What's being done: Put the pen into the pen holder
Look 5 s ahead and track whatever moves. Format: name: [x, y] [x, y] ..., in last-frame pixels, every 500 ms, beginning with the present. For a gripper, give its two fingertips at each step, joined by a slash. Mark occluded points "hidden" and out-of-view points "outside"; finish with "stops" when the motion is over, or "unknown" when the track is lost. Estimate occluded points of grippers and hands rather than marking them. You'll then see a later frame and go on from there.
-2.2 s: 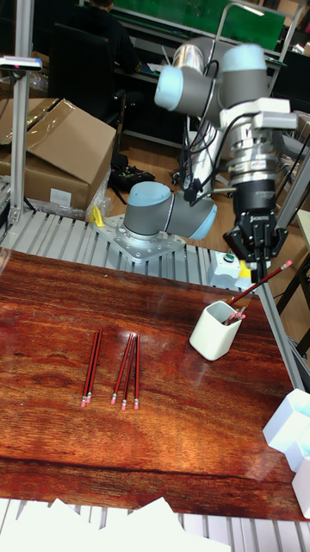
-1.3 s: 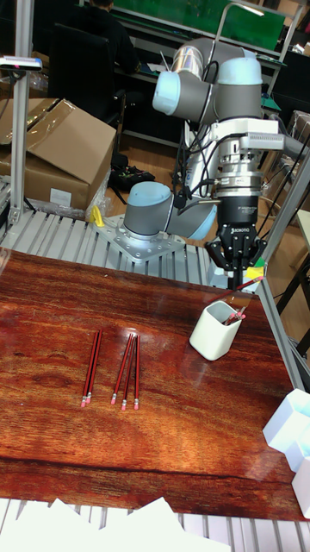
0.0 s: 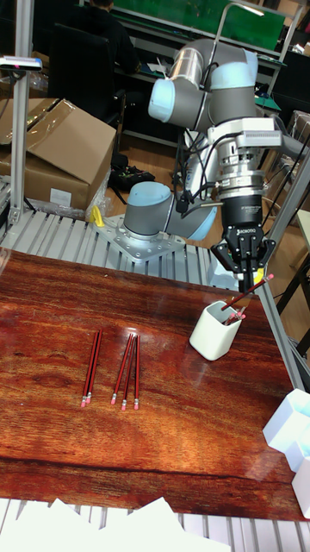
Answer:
red pencil with pink eraser: [247, 293] [244, 299] [240, 306] [237, 310] [235, 313] [231, 314] [226, 314] [223, 315] [221, 324] stops
black two-finger gripper: [243, 292]/[250, 292] [240, 298]/[247, 297] [236, 306]/[243, 305] [234, 310]/[240, 309] [232, 312]/[238, 311] [228, 313]/[236, 312] [223, 313]/[235, 311] [220, 312]/[235, 310] [219, 312]/[234, 310] [198, 295]/[212, 294] [173, 274]/[185, 275]

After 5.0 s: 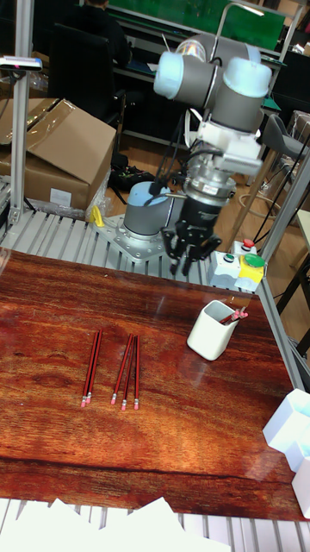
black two-finger gripper: [173, 274]/[185, 275] [152, 296]/[164, 298] [136, 318]/[147, 320] [129, 332]/[139, 334] [130, 336]/[137, 337] [131, 339]/[136, 340] [131, 339]/[137, 340] [132, 339]/[138, 340] [132, 339]/[139, 340] [136, 327]/[143, 329] [140, 316]/[147, 318]

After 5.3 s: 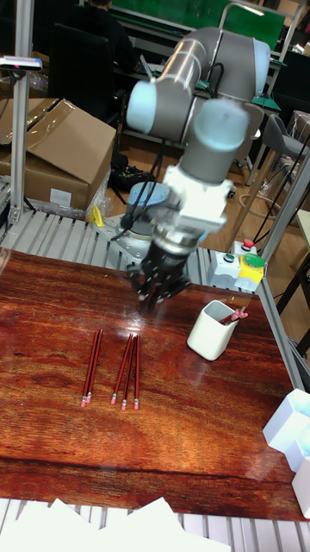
black two-finger gripper: [143, 309]/[150, 311] [155, 301]/[161, 302] [152, 312]/[160, 313] [148, 325]/[158, 327] [146, 336]/[156, 337] [142, 349]/[152, 350] [138, 361]/[148, 363] [139, 361]/[149, 363] [141, 360]/[150, 362] [141, 361]/[150, 362] [138, 367]/[149, 369]

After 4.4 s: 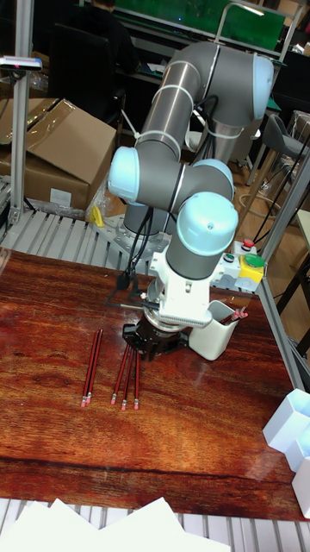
red pencil with pink eraser: [138, 372] [138, 372] [138, 372] [138, 372] [138, 372] [138, 372] [140, 372] [149, 362] [164, 343] [172, 346] [180, 349]
red pencil with pink eraser: [122, 369] [122, 369] [122, 369] [122, 369] [122, 369] [122, 369] [116, 368] [113, 367] stops
black two-finger gripper: [142, 359]/[151, 361] [139, 366]/[149, 368] [136, 370]/[148, 372] [134, 371]/[147, 373] [134, 372]/[146, 374] [134, 376]/[145, 378] [137, 377]/[145, 378] [146, 368]/[152, 369] [161, 350]/[167, 352] [170, 353]/[176, 355] [179, 356]/[185, 357]

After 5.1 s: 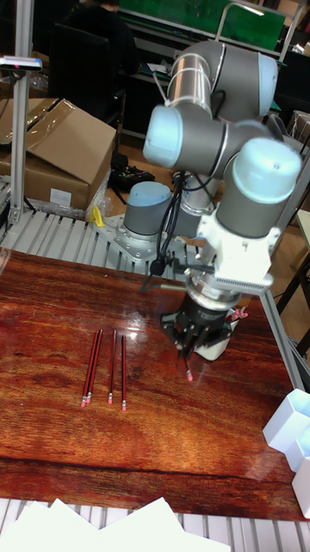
red pencil with pink eraser: [182, 349] [184, 352] [187, 356] [191, 355] [199, 341] [207, 327] [217, 330] [227, 321] [241, 310] [259, 294] [277, 279]
black two-finger gripper: [181, 357]/[187, 358] [183, 359]/[190, 360] [187, 362]/[193, 363] [191, 361]/[197, 362] [199, 347]/[205, 349] [207, 333]/[213, 335] [216, 334]/[222, 335] [228, 324]/[235, 325] [241, 312]/[248, 314] [259, 295]/[267, 297] [277, 279]/[285, 280]

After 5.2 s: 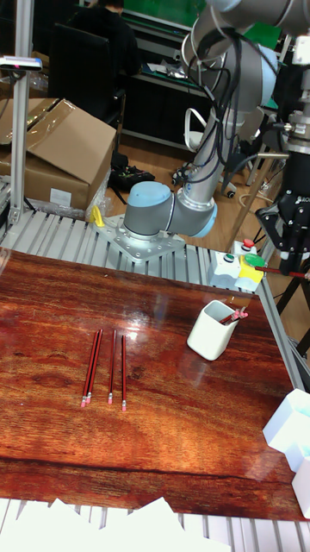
red pencil with pink eraser: [285, 273] [276, 282] [264, 294] [255, 292] [246, 290] [242, 298] [241, 298] [241, 295] [240, 294] [238, 299] [235, 305]
black two-finger gripper: [284, 273]/[292, 274] [274, 282]/[282, 283] [262, 293]/[269, 294] [253, 292]/[260, 292] [244, 290]/[251, 291] [241, 298]/[248, 299] [241, 298]/[248, 298] [241, 295]/[248, 295] [240, 293]/[247, 294] [237, 298]/[244, 299] [234, 303]/[241, 304]

